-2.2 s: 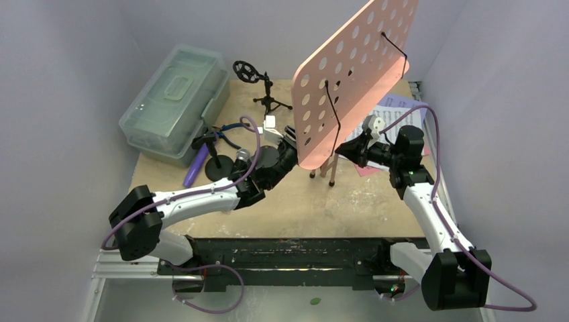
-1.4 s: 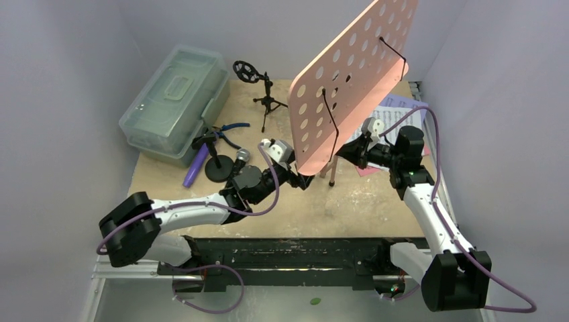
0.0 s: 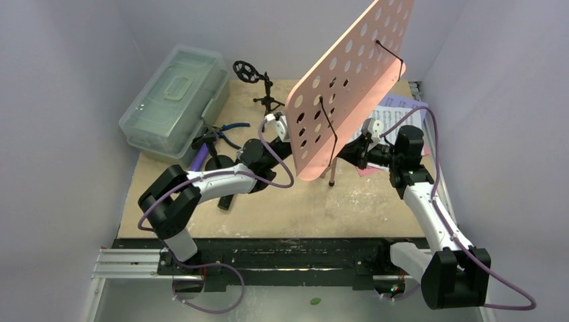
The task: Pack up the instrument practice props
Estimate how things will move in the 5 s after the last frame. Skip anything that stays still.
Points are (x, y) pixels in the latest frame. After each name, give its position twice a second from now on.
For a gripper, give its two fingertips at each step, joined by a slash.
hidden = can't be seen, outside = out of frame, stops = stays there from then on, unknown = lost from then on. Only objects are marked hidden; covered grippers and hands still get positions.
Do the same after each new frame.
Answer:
pink music stand: (347, 89) (352, 85) (357, 78) (342, 84) (313, 86) (325, 95) (326, 109) (326, 116) (326, 115) (325, 108) (324, 105)
robot's left gripper: (332, 109)/(341, 123) (344, 113)/(346, 117) (345, 102)/(349, 105) (331, 99)/(335, 102) (310, 90)/(313, 91) (322, 98)/(324, 98) (326, 119)/(328, 119) (328, 123)/(330, 123) (326, 123)/(328, 123) (320, 121)/(323, 121) (318, 119)/(320, 119)
robot's right gripper: (334, 152)/(335, 150) (334, 155)/(337, 148) (347, 178)/(356, 150) (351, 177)/(365, 150) stops

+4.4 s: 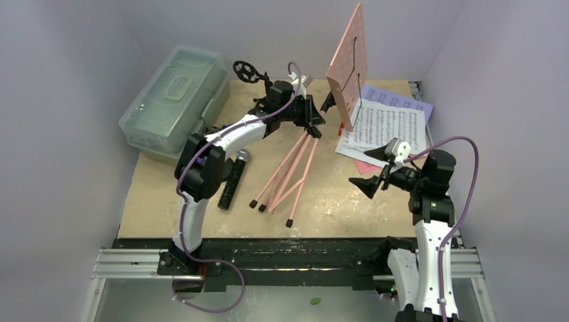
pink music stand: (325, 109) (324, 106) (323, 103) (323, 103) (334, 98) (345, 90) (349, 102) (340, 110) (337, 115) (336, 116) (333, 120)
robot's left gripper: (321, 121)/(324, 121) (318, 119)/(320, 119) (315, 119)/(318, 119) (316, 118)/(319, 118) (329, 106)/(331, 106) (340, 97)/(342, 96) (348, 124)/(350, 123) (338, 128)/(340, 127) (328, 134)/(330, 134) stops

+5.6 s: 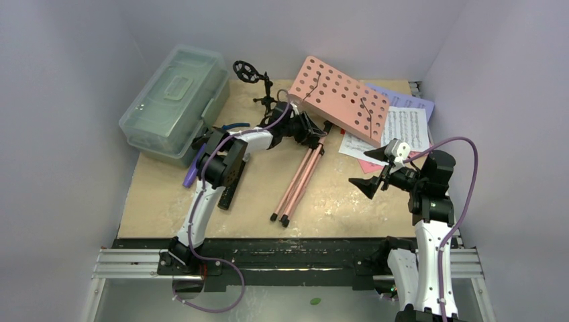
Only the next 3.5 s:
robot's left gripper: (322, 139)/(326, 135) (316, 130)/(320, 122) (298, 136)/(309, 125) (259, 116)/(282, 126) (228, 129)/(253, 144) (213, 129)/(240, 145) stops
robot's right gripper: (349, 178)/(364, 153) (349, 178)/(364, 153) (350, 177)/(364, 152) (351, 176)/(366, 152) (372, 137)/(400, 117) (388, 130)/(424, 119) (398, 132)/(438, 123) (402, 131)/(443, 125)

